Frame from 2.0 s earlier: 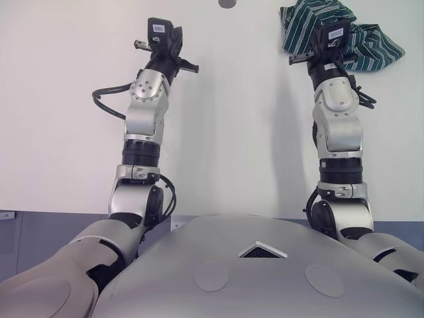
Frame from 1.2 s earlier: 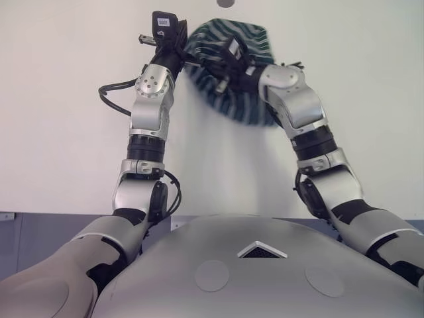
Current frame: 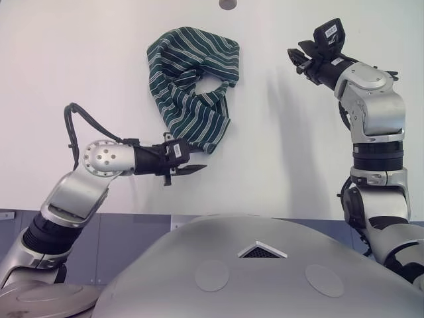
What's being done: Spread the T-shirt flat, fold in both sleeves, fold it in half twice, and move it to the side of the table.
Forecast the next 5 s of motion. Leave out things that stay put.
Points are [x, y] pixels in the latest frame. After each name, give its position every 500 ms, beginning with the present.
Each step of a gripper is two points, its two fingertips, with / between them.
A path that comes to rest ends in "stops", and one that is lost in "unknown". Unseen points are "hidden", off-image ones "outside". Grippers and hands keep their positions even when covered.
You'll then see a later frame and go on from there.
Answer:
green striped T-shirt: [192, 86] [192, 86] [202, 58] [208, 32] [212, 36] [213, 35] [227, 37] [268, 41] [252, 45] [252, 45] [235, 19]
left gripper: [202, 148]/[207, 166] [204, 148]/[206, 156] outside outside outside outside outside [224, 43]/[231, 55] [223, 71]/[233, 84] [224, 84]/[228, 90] outside
right gripper: [288, 50]/[299, 43] [286, 52]/[297, 45] [281, 36]/[292, 29] [265, 15]/[278, 1] [256, 32]/[270, 8] [264, 41]/[273, 30] outside outside outside outside outside

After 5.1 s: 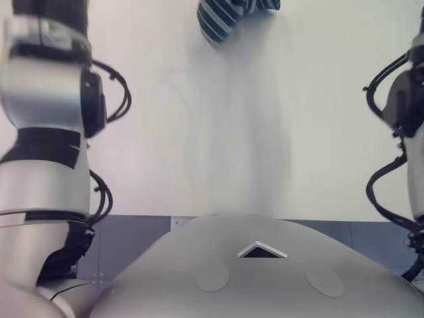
green striped T-shirt: [231, 12] [229, 11] [225, 8] [222, 5] [219, 19] [219, 57] [220, 94] [225, 105] [231, 100] [234, 96] [234, 93]
left gripper: outside outside outside outside outside outside [174, 60]/[177, 64] [151, 84]/[153, 88] [175, 90]/[177, 93] [195, 90]/[197, 93] [183, 88]/[184, 91]
right gripper: outside outside outside outside outside outside [270, 37]/[272, 34] [281, 51]/[283, 48] [290, 61]/[292, 57] [262, 78]/[263, 74] [248, 81]/[249, 77]

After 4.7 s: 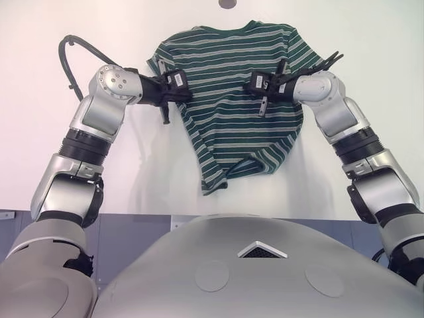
green striped T-shirt: [235, 95] [233, 91] [232, 91] [226, 110] [220, 121] [216, 120] [226, 116] [232, 112] [234, 113] [235, 114] [236, 116]
left gripper: [191, 94]/[193, 97] [177, 84]/[179, 87] [191, 115]/[192, 118] [182, 140]/[182, 144] [163, 153]/[162, 156] [156, 172]/[155, 175] [166, 114]/[166, 118] [152, 76]/[155, 79] [160, 81]/[162, 84] [175, 94]/[176, 98] [189, 108]/[191, 111]
right gripper: [243, 88]/[244, 85] [252, 76]/[253, 73] [257, 111]/[258, 108] [283, 160]/[283, 157] [283, 162]/[284, 159] [256, 142]/[256, 139] [262, 132]/[262, 128] [264, 113]/[265, 110] [279, 100]/[280, 97] [297, 89]/[299, 85] [316, 78]/[318, 74]

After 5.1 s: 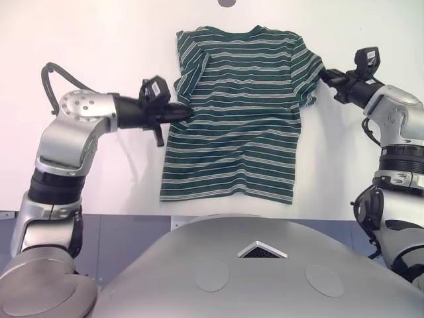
green striped T-shirt: [236, 116] [237, 123] [239, 129] [240, 134] [240, 132] [241, 130] [241, 120] [239, 100] [237, 85] [238, 77] [239, 69]
left gripper: [192, 111]/[193, 114] [181, 136]/[181, 142] [169, 162]/[168, 170] [162, 182]/[160, 192] [171, 181]/[170, 188] [181, 180]/[180, 185] [189, 139]/[189, 143] [191, 78]/[192, 81] [185, 73]/[187, 76] [177, 55]/[180, 59] [170, 37]/[173, 41]
right gripper: [319, 76]/[322, 72] [314, 109]/[316, 102] [309, 143]/[310, 133] [304, 171]/[304, 159] [298, 174]/[298, 165] [292, 177]/[292, 171] [284, 156]/[284, 150] [274, 123]/[276, 113] [269, 118]/[274, 104] [281, 86]/[285, 75] [293, 54]/[295, 47]

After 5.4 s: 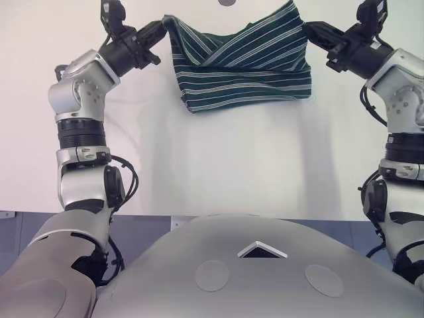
green striped T-shirt: [240, 63] [238, 64] [220, 68] [210, 72] [212, 76] [218, 83] [225, 92] [226, 95] [220, 85] [211, 68] [203, 66]
left gripper: [164, 23]/[167, 27] [196, 67]/[198, 70] [200, 71]/[200, 75] [188, 75]/[188, 79] [185, 99]/[185, 104] [181, 105]/[182, 110] [190, 109]/[189, 118] [205, 140]/[204, 144] [183, 95]/[183, 100] [167, 62]/[169, 65] [138, 44]/[140, 48]
right gripper: [302, 29]/[304, 25] [289, 39]/[292, 35] [240, 81]/[241, 78] [222, 107]/[222, 104] [237, 111]/[237, 107] [255, 103]/[255, 99] [267, 95]/[267, 91] [266, 109]/[266, 105] [270, 96]/[270, 91] [246, 46]/[248, 43] [235, 47]/[237, 43]

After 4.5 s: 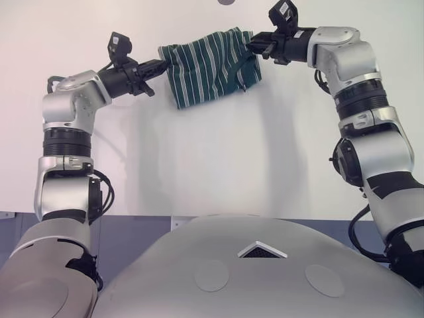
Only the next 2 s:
green striped T-shirt: [211, 68] [203, 66] [298, 55] [391, 87] [391, 87]
left gripper: [167, 62]/[169, 65] [138, 44]/[140, 48] [125, 46]/[129, 47] [111, 28]/[115, 28] [141, 19]/[146, 18]
right gripper: [246, 46]/[248, 43] [235, 47]/[237, 43] [331, 68]/[333, 64] outside [341, 11]/[345, 10]

